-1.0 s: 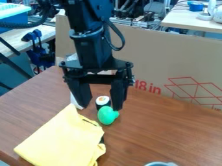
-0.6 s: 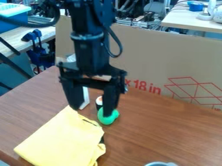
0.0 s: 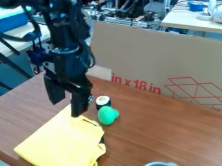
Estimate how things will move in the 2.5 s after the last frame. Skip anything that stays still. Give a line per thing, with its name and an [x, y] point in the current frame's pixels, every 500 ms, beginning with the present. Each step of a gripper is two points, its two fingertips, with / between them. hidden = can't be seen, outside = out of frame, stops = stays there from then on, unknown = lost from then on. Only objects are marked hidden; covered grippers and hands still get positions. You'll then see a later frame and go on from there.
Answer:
yellow cloth: [64, 143] [64, 143] [56, 141] [37, 138] [21, 131] [15, 129]
black robot gripper: [55, 104]/[76, 116] [55, 134]/[75, 142] [54, 141]/[74, 149] [35, 133]/[53, 142] [14, 121]/[32, 129] [5, 109]/[23, 116]

